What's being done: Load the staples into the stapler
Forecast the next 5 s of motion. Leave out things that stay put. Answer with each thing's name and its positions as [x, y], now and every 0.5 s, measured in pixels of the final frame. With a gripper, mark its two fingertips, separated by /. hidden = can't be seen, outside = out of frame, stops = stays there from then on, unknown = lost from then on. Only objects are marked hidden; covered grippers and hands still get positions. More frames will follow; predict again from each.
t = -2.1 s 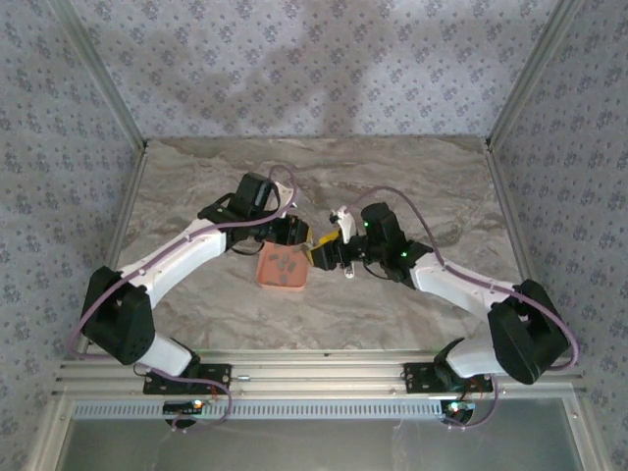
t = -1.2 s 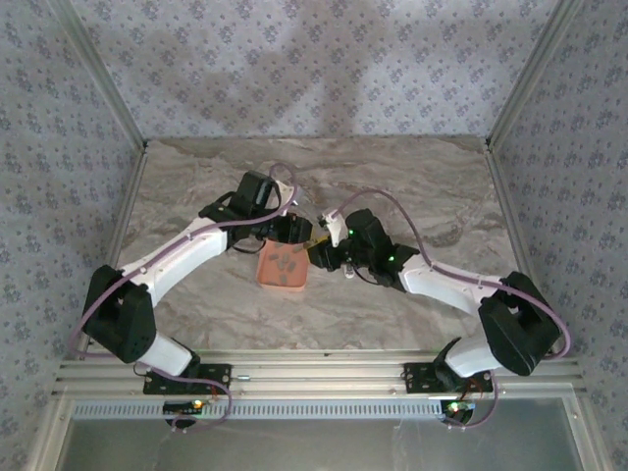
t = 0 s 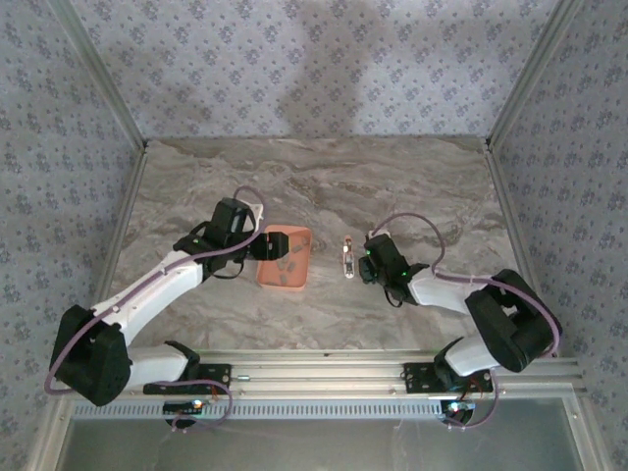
robot's left gripper: [267, 243]/[287, 243] [267, 243]/[286, 243] [267, 244]/[286, 244] [267, 244]/[286, 244] [267, 244]/[287, 244] [268, 245]/[287, 245] [268, 245]/[287, 245] [269, 247]/[288, 247] [269, 248]/[288, 248] [271, 250]/[289, 251] [290, 267]/[308, 272]
robot's right gripper: [365, 263]/[372, 262] [360, 257]/[372, 256] [361, 258]/[373, 257] [364, 258]/[370, 258] [366, 262]/[375, 262] [366, 252]/[382, 253] [369, 262]/[385, 265] [364, 263]/[378, 266] [363, 263]/[374, 266] [363, 260]/[376, 263] [364, 252]/[379, 253]

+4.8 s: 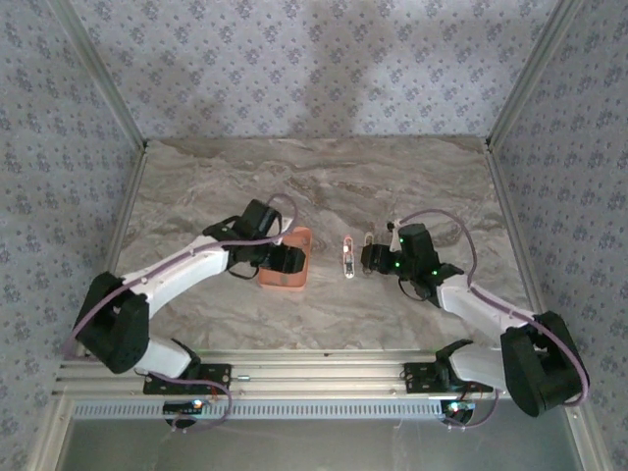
robot's left gripper: [283, 261]/[301, 264] [296, 279]/[314, 286] [305, 288]/[322, 296] [315, 289]/[331, 296] [280, 263]/[300, 267] [229, 264]/[252, 260] [219, 263]/[243, 258] stops
robot's right gripper: [364, 253]/[378, 254] [363, 255]/[378, 255] [363, 254]/[378, 254] [359, 256]/[374, 255] [331, 248]/[348, 245] [292, 248]/[311, 248] [289, 258]/[306, 259] [294, 269]/[306, 270] [294, 271]/[303, 272] [297, 271]/[305, 272] [300, 270]/[306, 270]

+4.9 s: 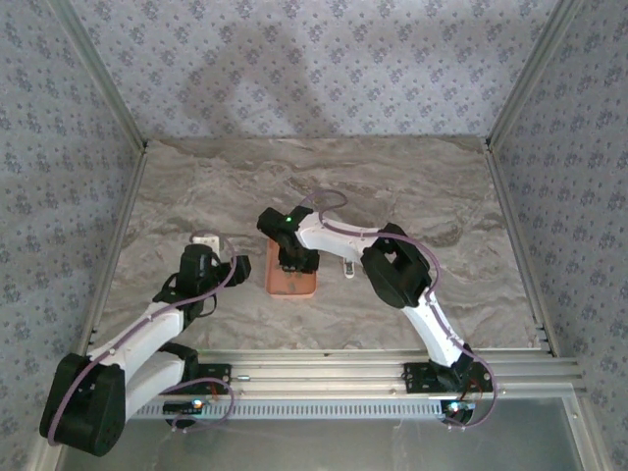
robot's left gripper: [220, 263]/[244, 259] [222, 262]/[246, 259] [231, 258]/[254, 256] [252, 246]/[273, 247] [265, 241]/[285, 245] stops
robot's right gripper: [298, 269]/[305, 270] [300, 270]/[305, 270] [301, 252]/[305, 253] [314, 241]/[318, 241] [341, 253]/[344, 253] [352, 260]/[356, 260] [348, 261]/[351, 261] stops

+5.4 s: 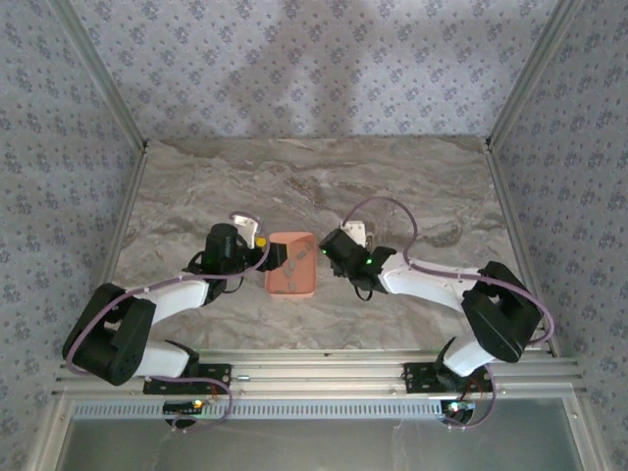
robot's left gripper: [266, 242]/[287, 246] [266, 242]/[287, 246] [266, 242]/[287, 246] [266, 242]/[287, 246] [266, 242]/[287, 246] [266, 243]/[287, 248] [252, 239]/[274, 240] [224, 261]/[246, 254] [221, 267]/[243, 257] stops
robot's right gripper: [342, 256]/[353, 256] [353, 260]/[359, 261] [352, 263]/[357, 265] [351, 263]/[357, 265] [350, 264]/[356, 266] [344, 259]/[353, 260] [318, 241]/[330, 241] [280, 245]/[292, 243] [283, 259]/[293, 258] [286, 264]/[295, 262] [289, 263]/[298, 261]

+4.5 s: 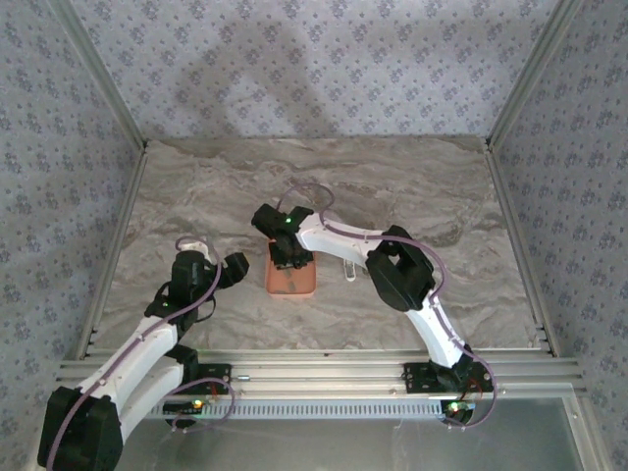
silver staple strip: [287, 272] [287, 272] [287, 272] [287, 272] hidden hidden hidden hidden hidden hidden [367, 316]
robot's left gripper: [220, 267]/[243, 257] [220, 266]/[243, 257] [220, 266]/[243, 257] [221, 266]/[243, 257] [223, 265]/[244, 256] [228, 262]/[249, 253] [254, 269]/[276, 265] [259, 268]/[282, 264] stops
robot's right gripper: [286, 264]/[295, 262] [289, 263]/[298, 261] [291, 263]/[298, 262] [292, 262]/[297, 262] [286, 258]/[291, 257] [292, 249]/[297, 248] [334, 270]/[339, 269] [362, 302]/[367, 301] [363, 311]/[368, 310] [362, 311]/[373, 310] [364, 308]/[376, 308]

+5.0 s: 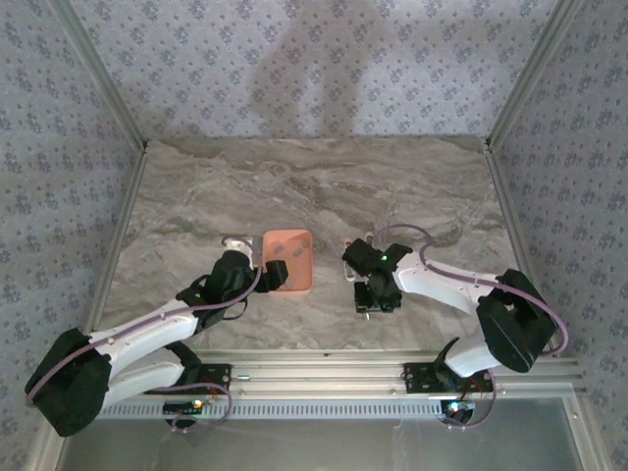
robot's left gripper: [260, 268]/[284, 265] [260, 268]/[284, 265] [260, 268]/[284, 265] [260, 268]/[284, 265] [260, 268]/[284, 265] [260, 267]/[284, 264] [260, 264]/[284, 262] [262, 260]/[286, 260] [269, 257]/[292, 260] [273, 253]/[297, 257] [274, 251]/[297, 255]
robot's right gripper: [364, 309]/[376, 309] [363, 311]/[373, 311] [363, 312]/[371, 312] [365, 312]/[371, 312] [363, 313]/[370, 312] [365, 313]/[369, 312] [364, 306]/[368, 306] [362, 293]/[366, 293] [366, 278]/[369, 278] [369, 264]/[372, 264] [369, 254]/[372, 254]

